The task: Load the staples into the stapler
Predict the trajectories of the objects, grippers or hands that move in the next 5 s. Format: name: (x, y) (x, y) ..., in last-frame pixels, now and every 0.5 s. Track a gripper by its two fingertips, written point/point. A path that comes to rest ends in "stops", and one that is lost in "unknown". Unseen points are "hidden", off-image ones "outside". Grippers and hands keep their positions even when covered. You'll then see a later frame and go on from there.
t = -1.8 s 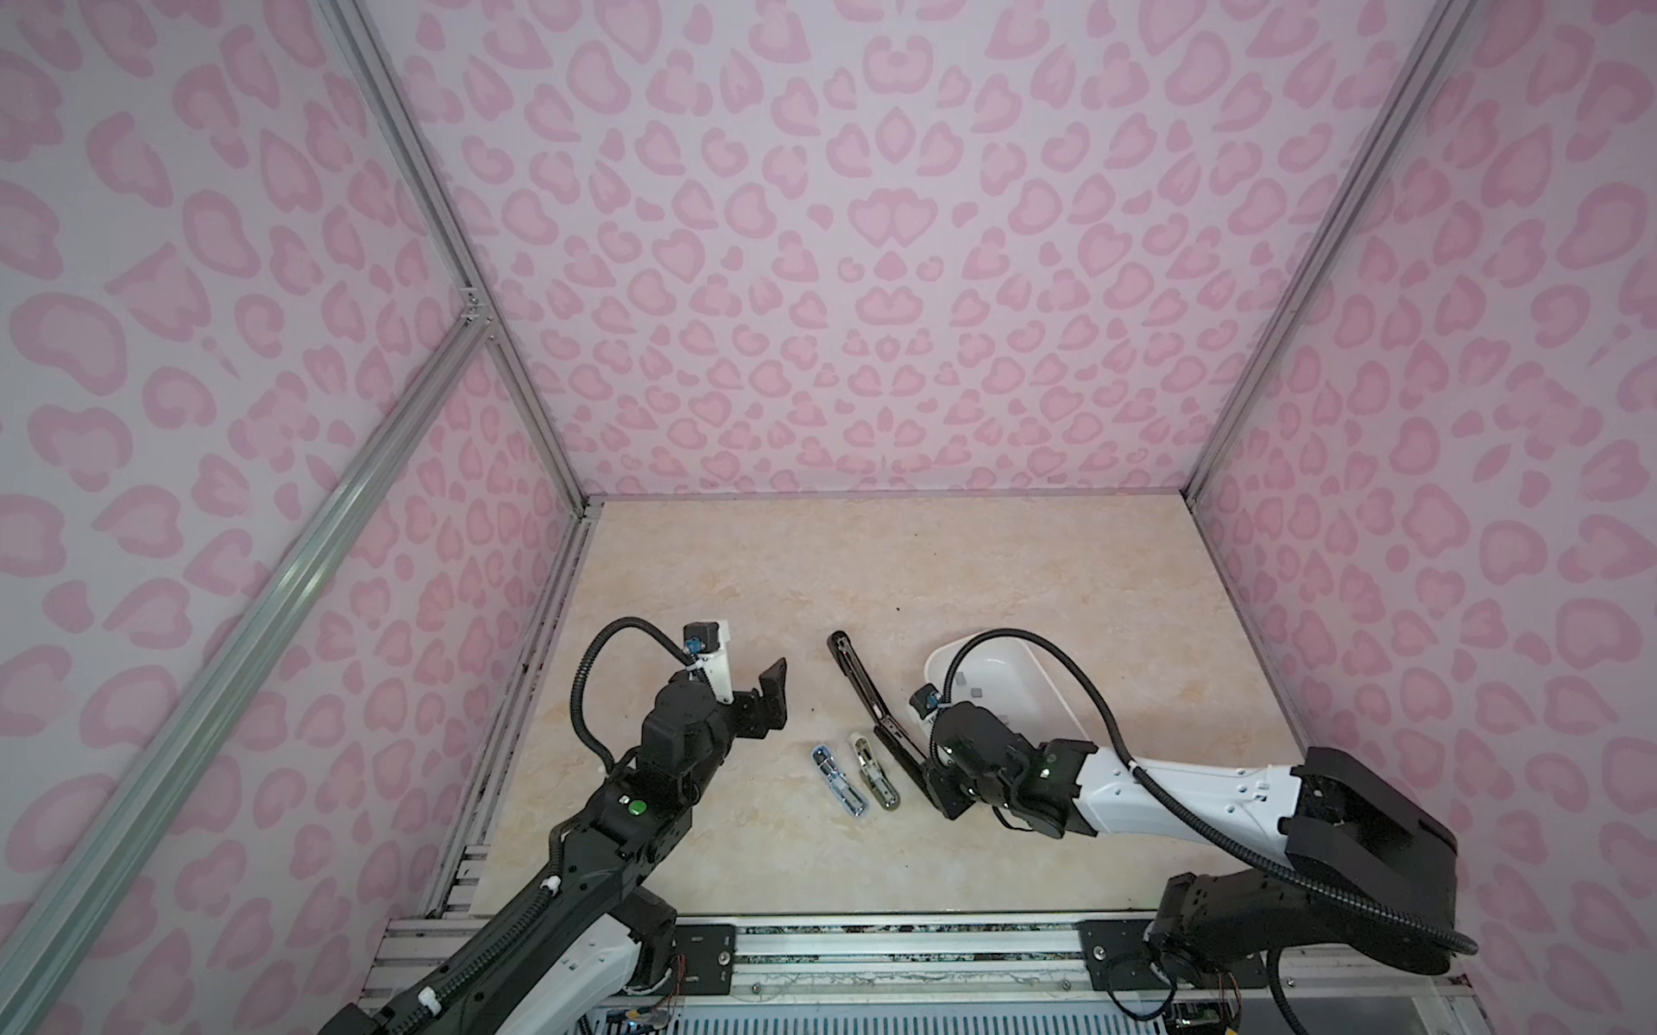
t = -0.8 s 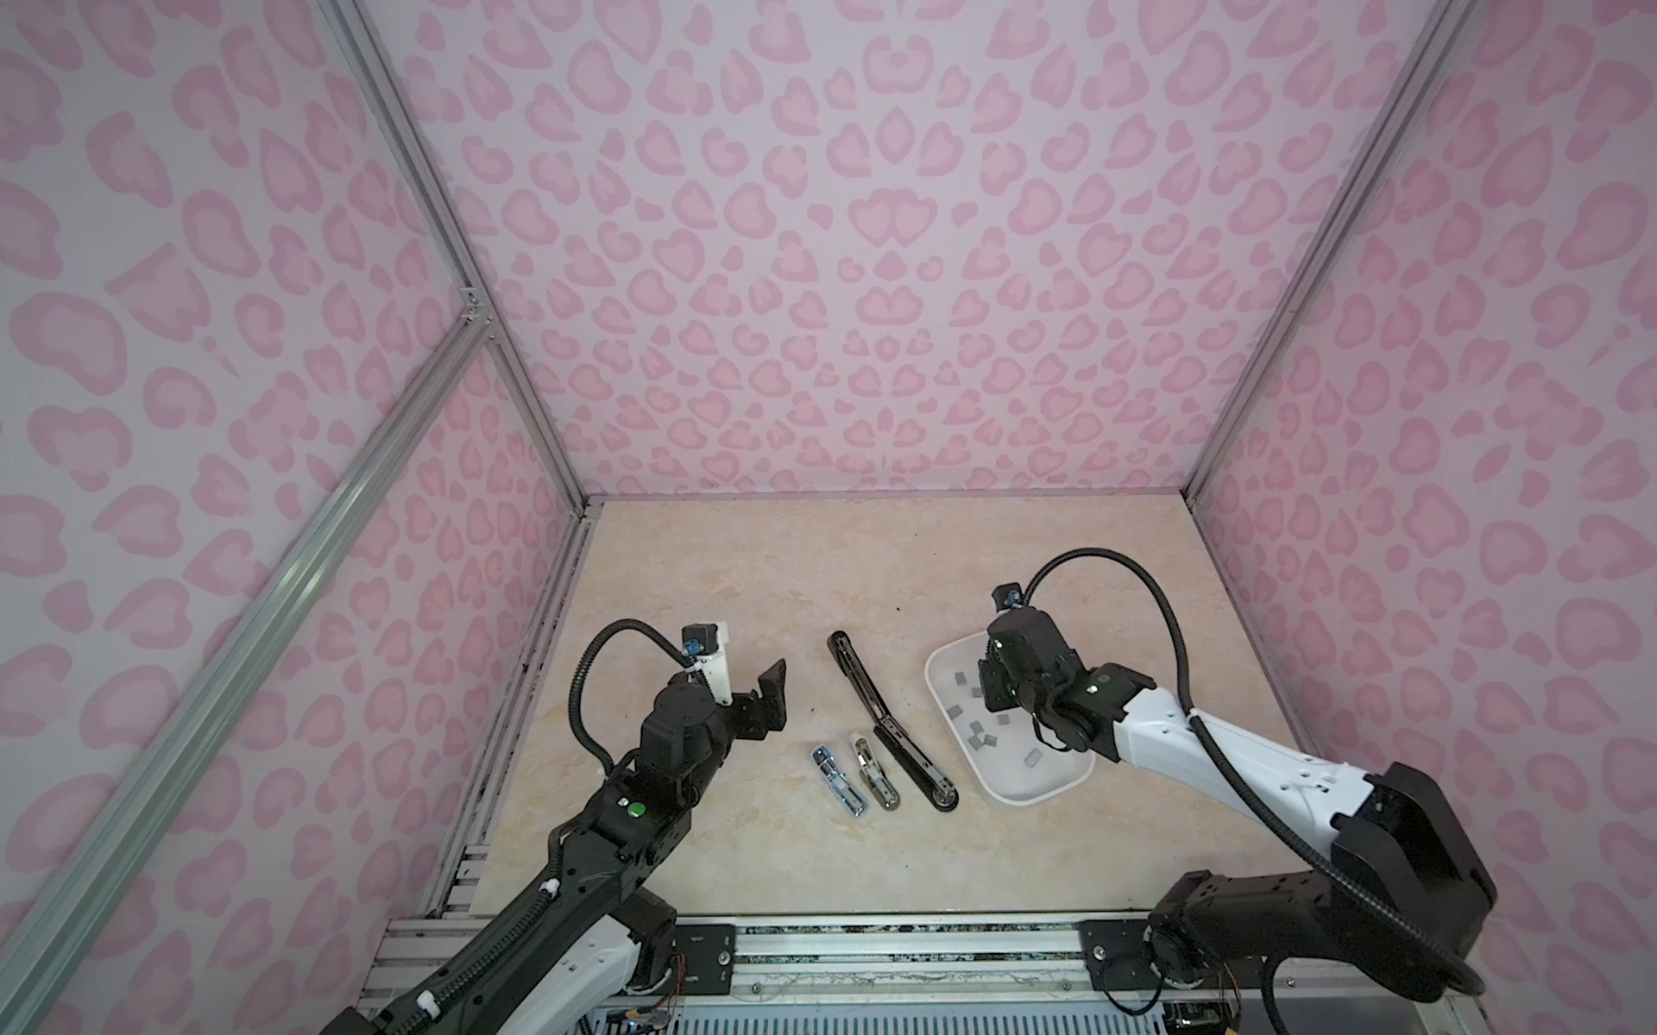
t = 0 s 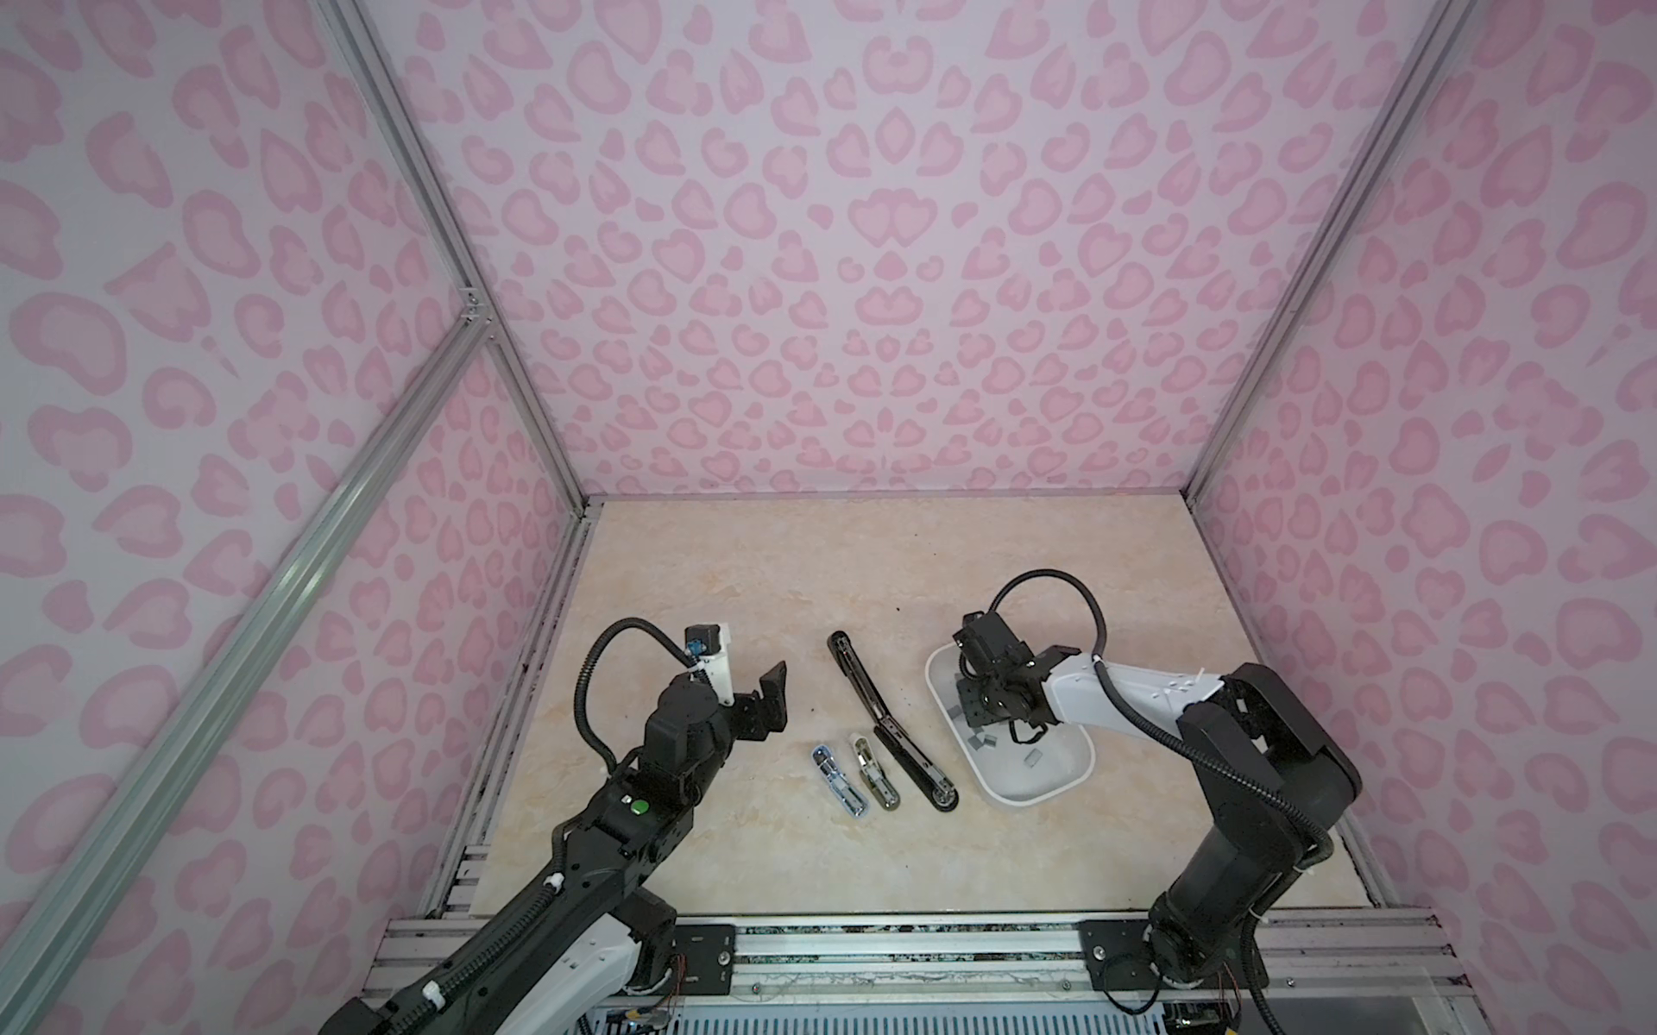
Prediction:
robot's right gripper: (973, 700)/(992, 695) (983, 695)/(997, 692) (1001, 696)/(1015, 693) (1004, 687)/(1020, 685) (979, 671)/(1002, 667) (983, 678)/(1003, 674) (987, 679)/(999, 677) (987, 680)/(998, 678) (988, 682)/(999, 681) (990, 683)/(997, 682) (982, 671)/(989, 670)

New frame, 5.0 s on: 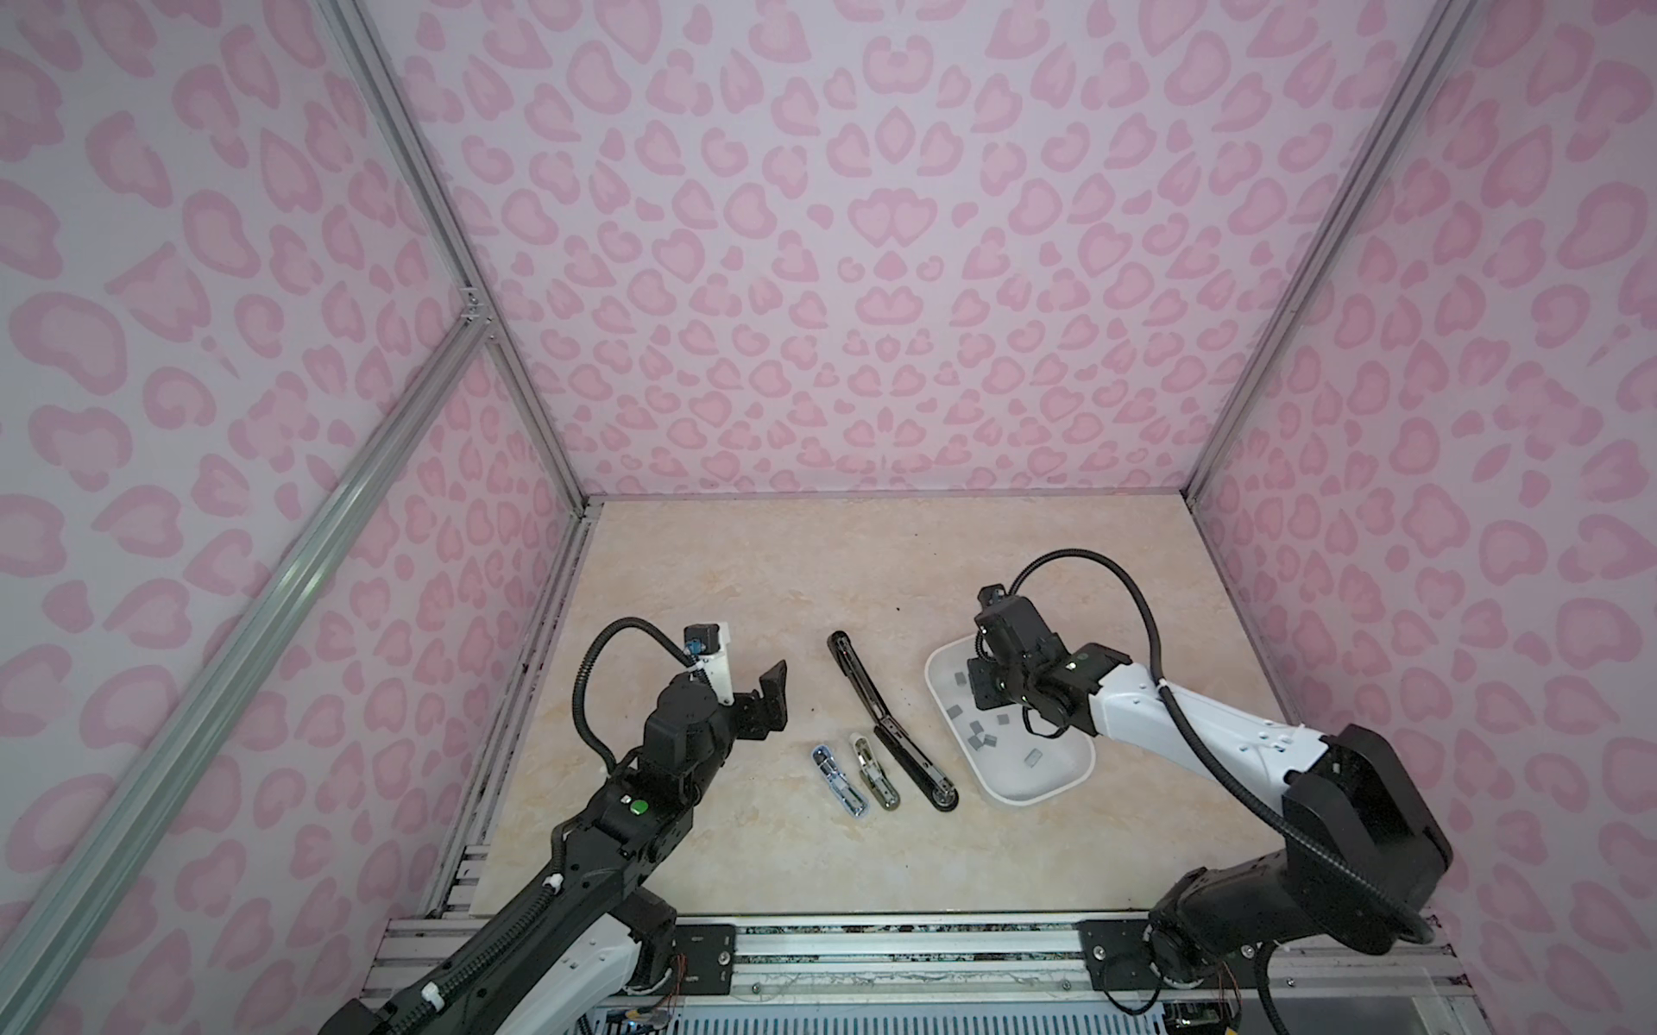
robot's right gripper: (982, 671)/(989, 670) (908, 757)/(912, 754) (894, 773)/(898, 770) (896, 762)/(900, 759) (893, 774)/(896, 771) (879, 787)/(883, 785) stops

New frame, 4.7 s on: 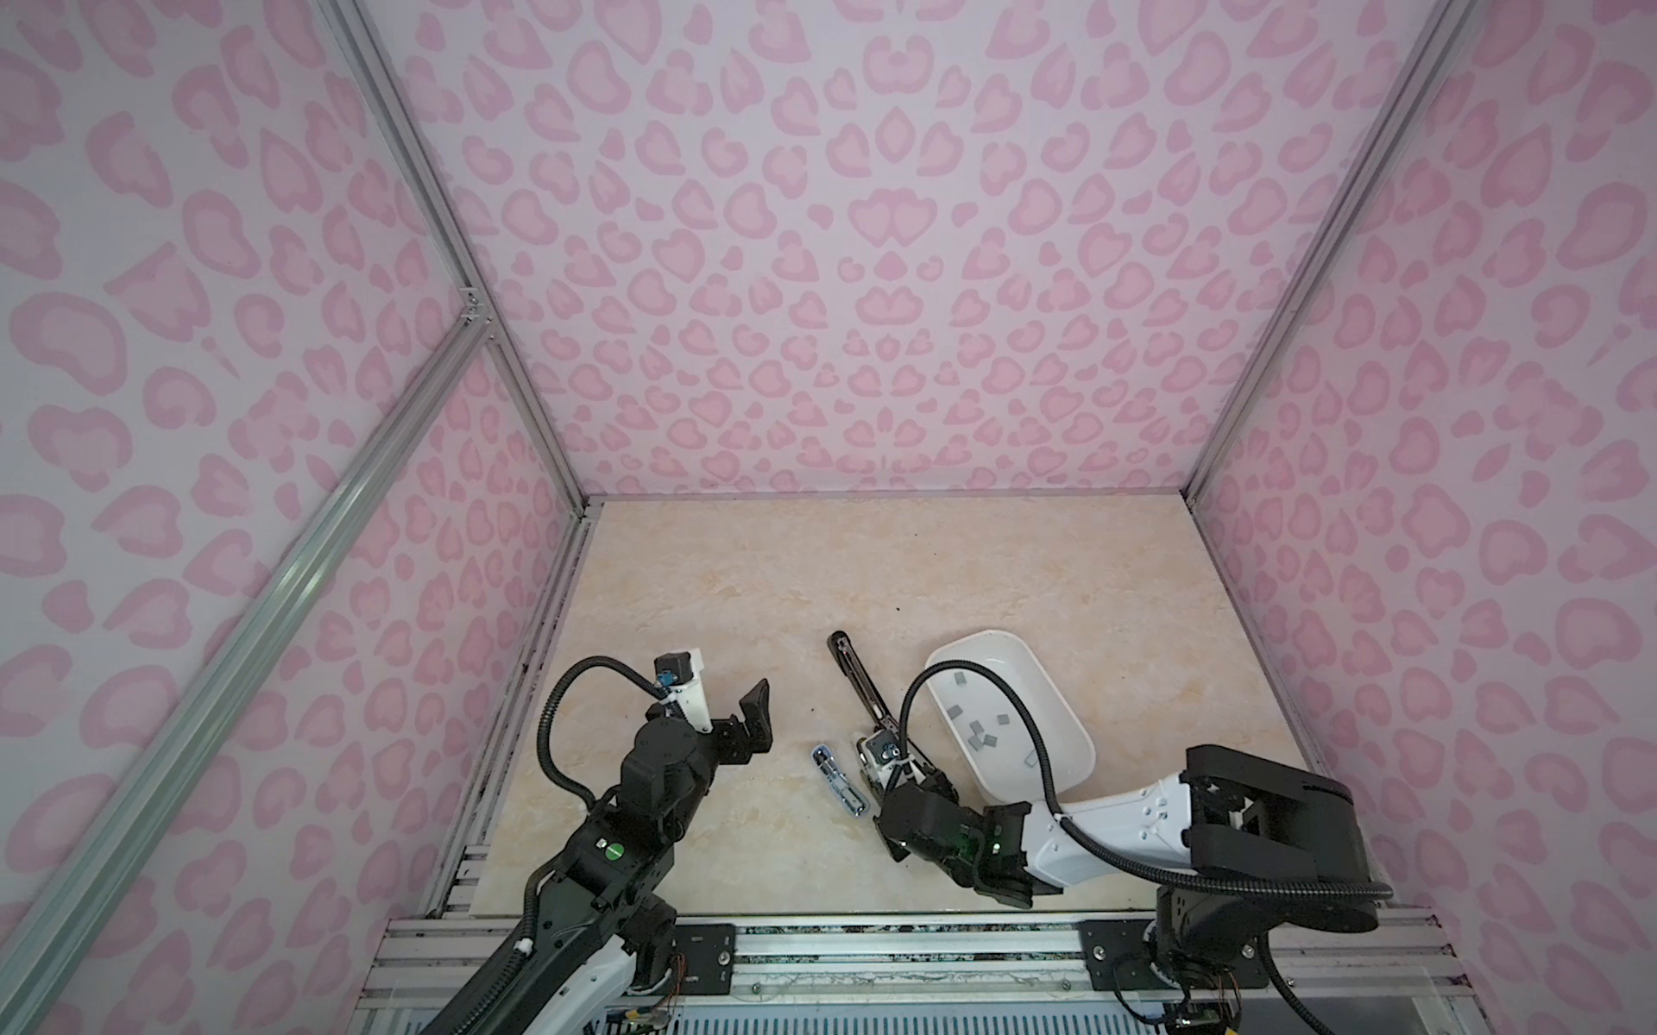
robot's right gripper: (878, 786)/(882, 783) (879, 786)/(882, 783) (879, 786)/(883, 783) (883, 788)/(887, 786) (876, 790)/(892, 778) (882, 780)/(891, 773) (882, 786)/(889, 780) (883, 766)/(891, 761) (986, 678)/(1003, 675) (976, 687)/(996, 684) (956, 674)/(978, 667)

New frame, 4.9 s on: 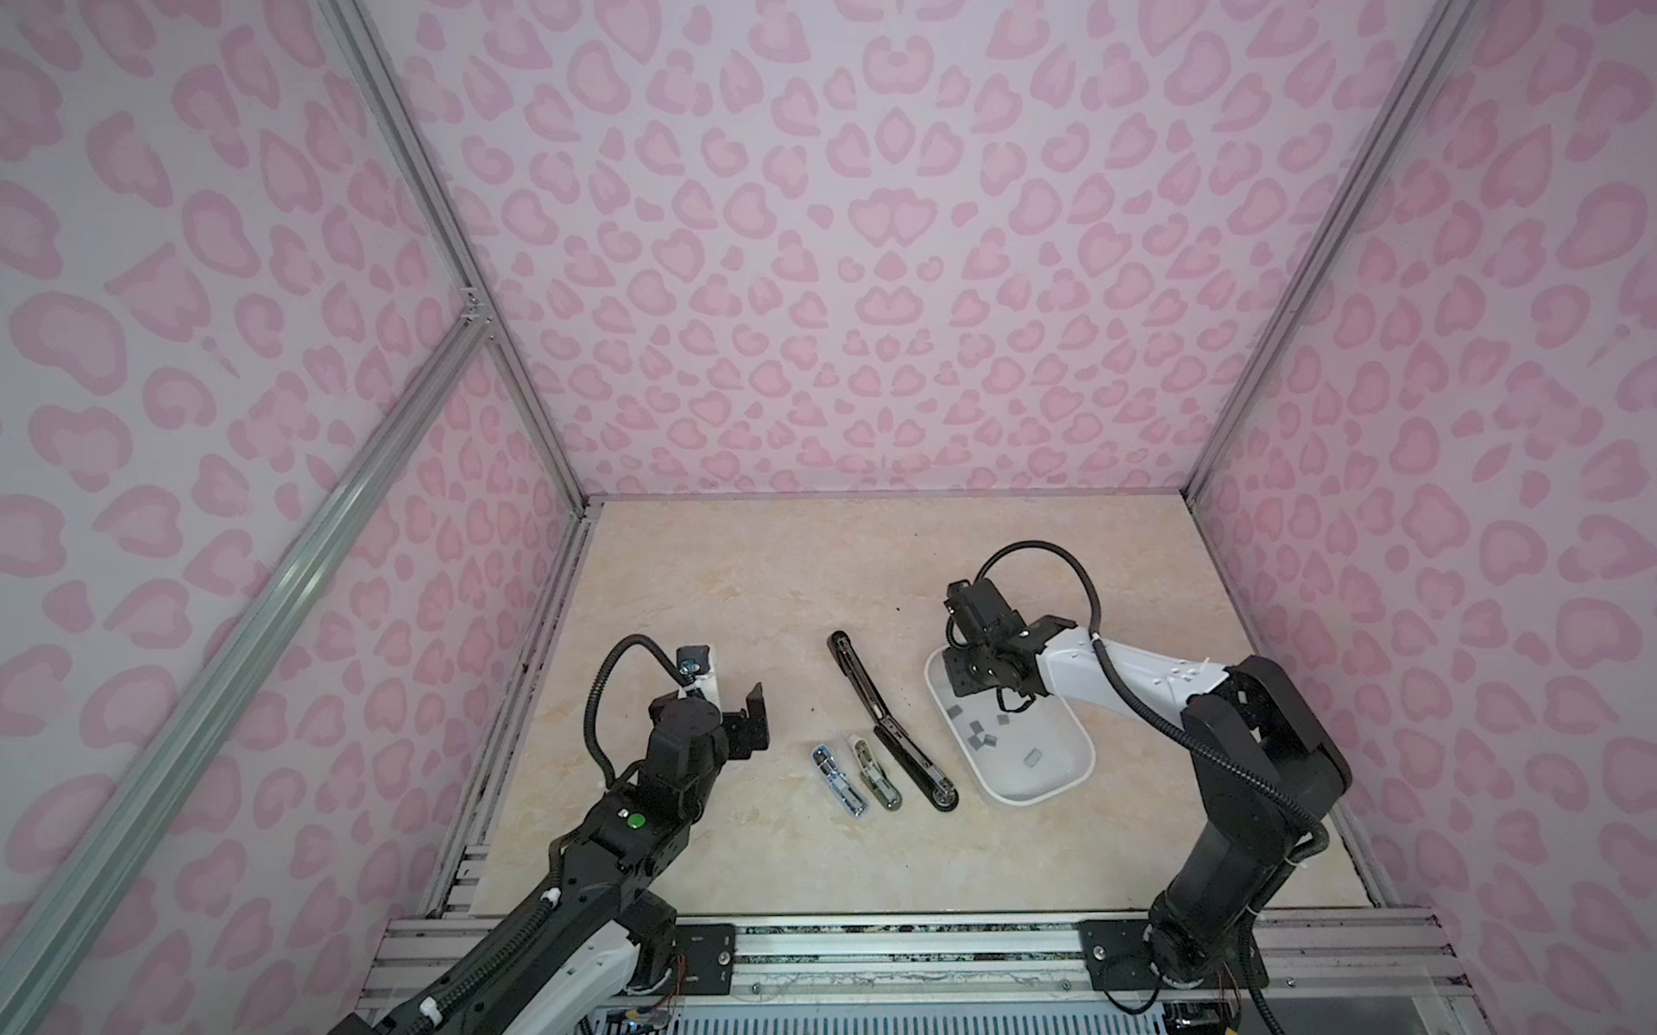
robot's right gripper: (953, 670)/(976, 663) (993, 705)/(1015, 701) (1005, 723)/(1021, 721) (1000, 727)/(1015, 725) (1004, 715)/(1021, 713) (994, 700)/(1011, 699) (1004, 699)/(1020, 698) (1006, 698)/(1017, 697) (1005, 698)/(1014, 698) (1007, 699)/(1014, 698) (1008, 683)/(1014, 682)

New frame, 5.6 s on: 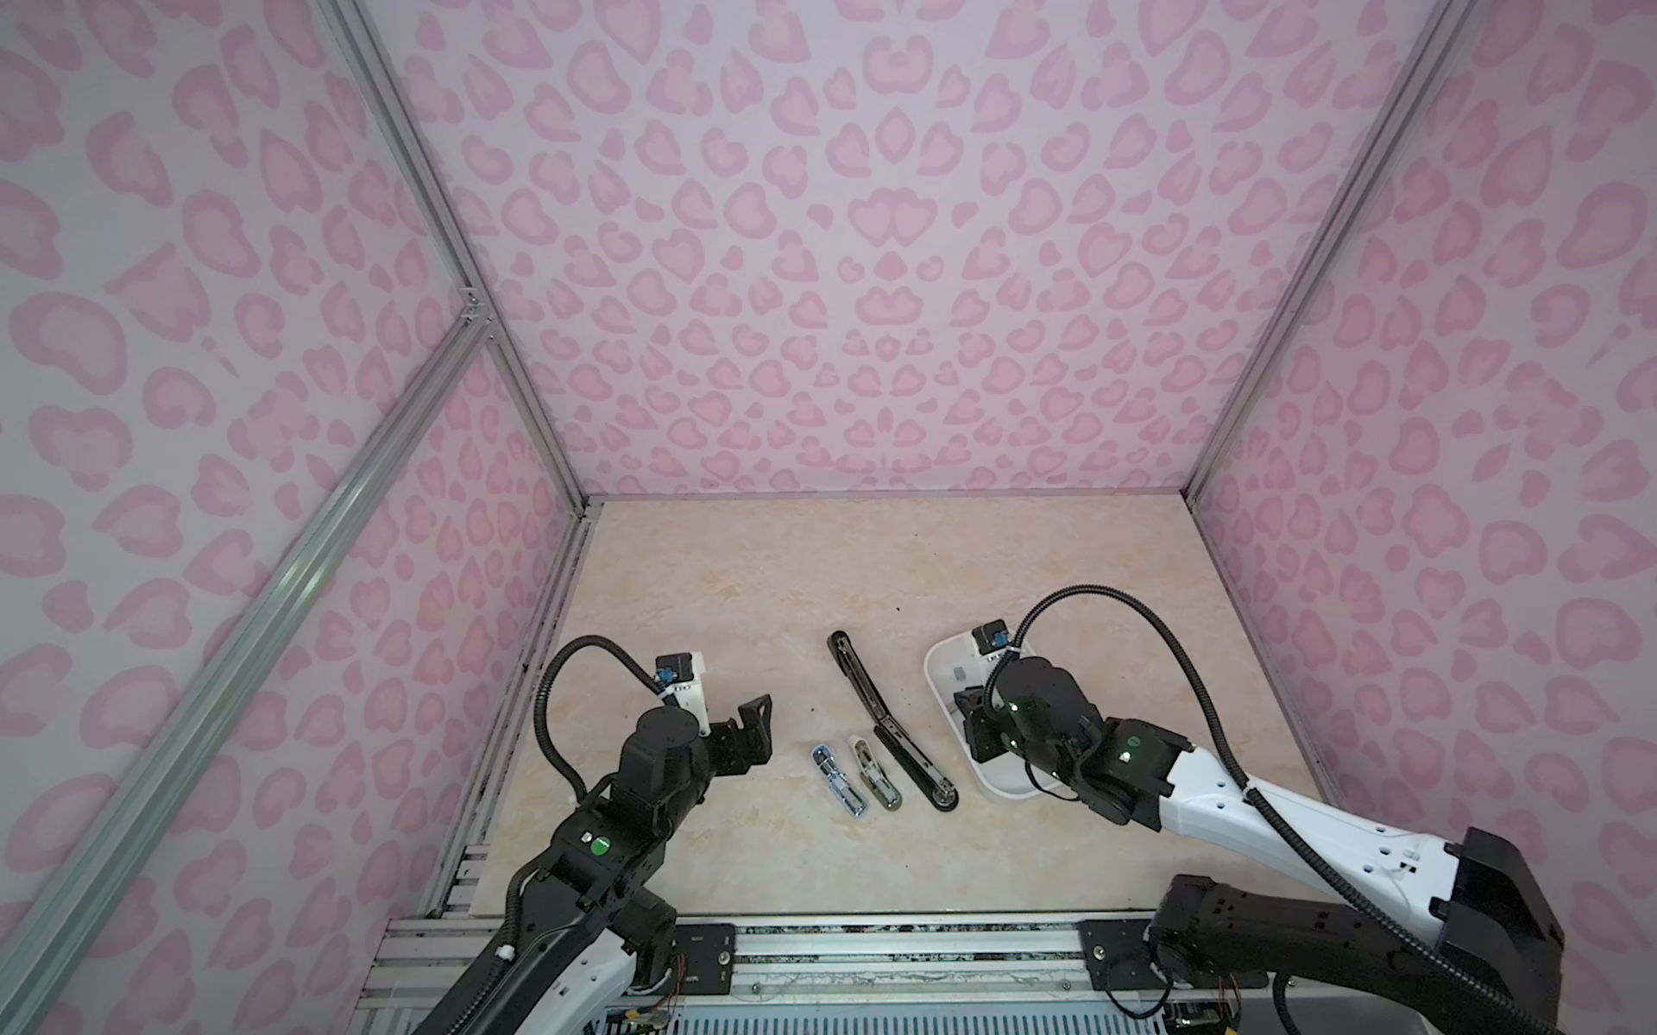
robot's left gripper: (707, 705)/(769, 699) (702, 742)/(760, 735) (702, 743)/(761, 736) (704, 745)/(763, 737) (705, 745)/(763, 738) (705, 746)/(763, 738) (705, 746)/(763, 738) (705, 746)/(763, 738) (705, 746)/(764, 738) (698, 741)/(760, 732) (710, 722)/(770, 709)
robot's right gripper: (955, 697)/(964, 694) (895, 739)/(903, 734) (847, 770)/(853, 765) (844, 790)/(849, 786) (845, 788)/(850, 785) (843, 790)/(848, 787) (845, 791)/(849, 788) (845, 792)/(851, 788) (846, 797)/(860, 787) (844, 803)/(867, 784) (856, 865)/(881, 832)

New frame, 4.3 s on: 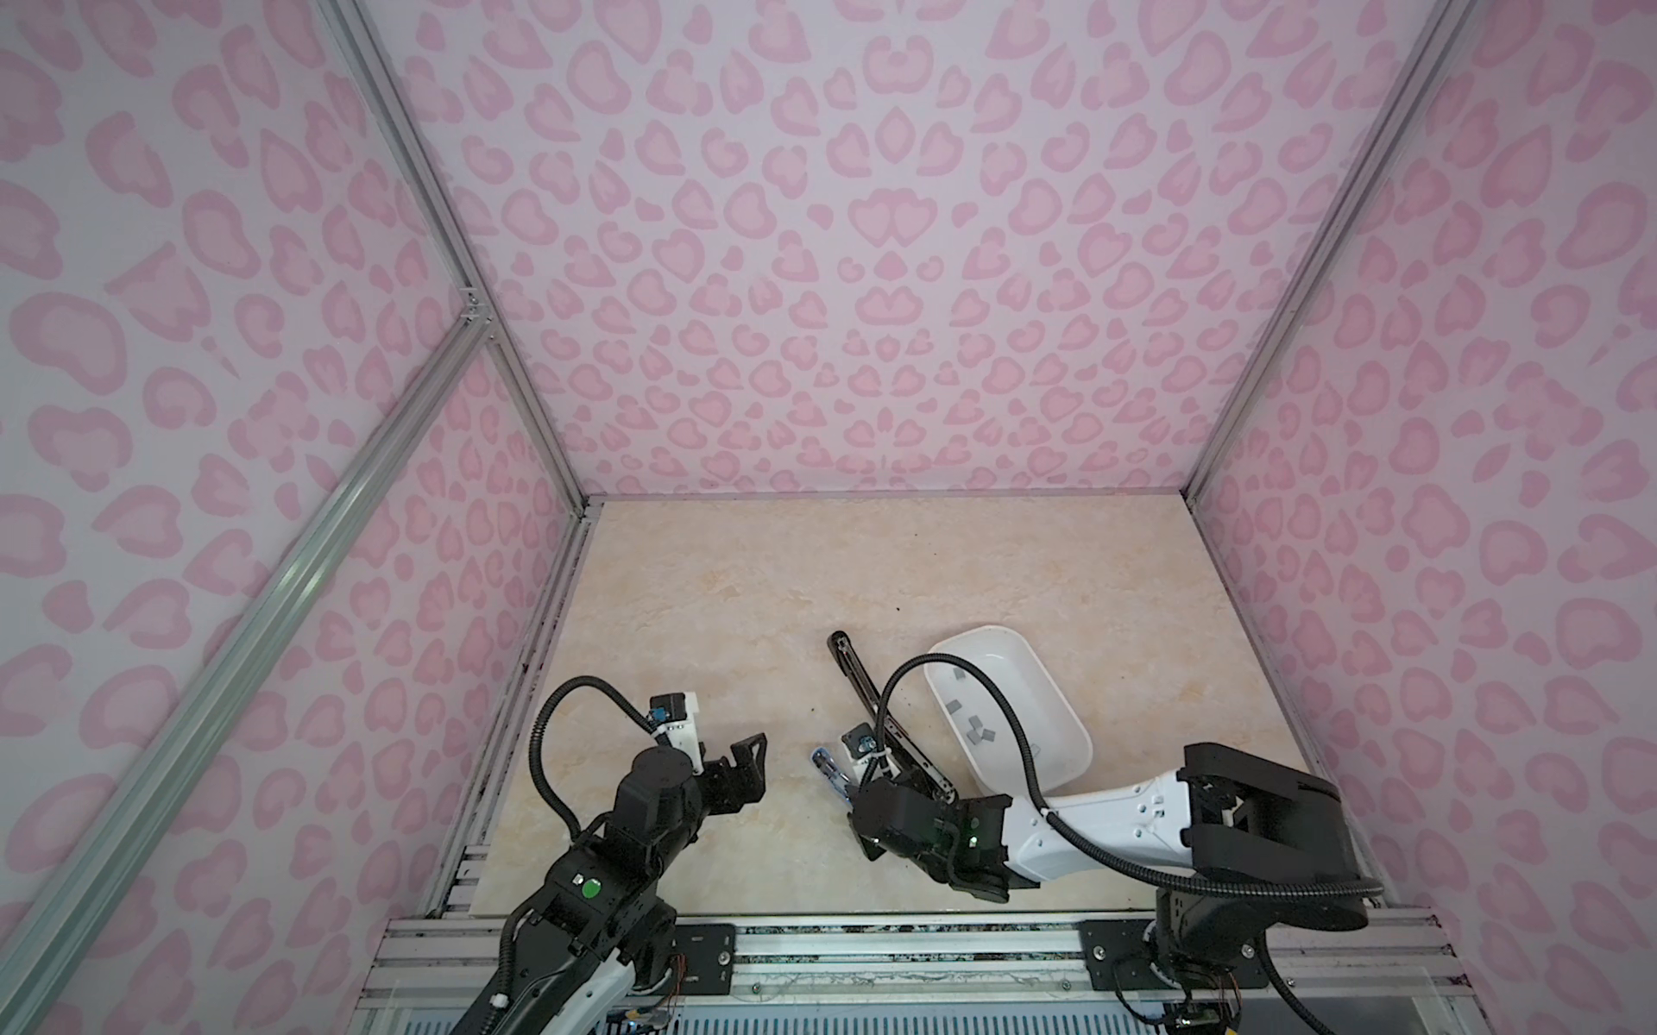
small blue stapler: (839, 779) (839, 779) (839, 779) (839, 779) (839, 779) (826, 780) (811, 782) (795, 784) stops
robot's left gripper: (705, 745)/(763, 738) (697, 723)/(755, 710) (699, 715)/(762, 701) (683, 729)/(745, 713) (682, 730)/(744, 715) (687, 732)/(748, 718) (725, 744)/(777, 727) stops
robot's right gripper: (847, 790)/(862, 779) (836, 850)/(861, 819) (867, 872)/(894, 839) (860, 855)/(886, 828) (858, 826)/(885, 804) (849, 811)/(868, 796) (828, 808)/(842, 796) (798, 808)/(811, 795) stops

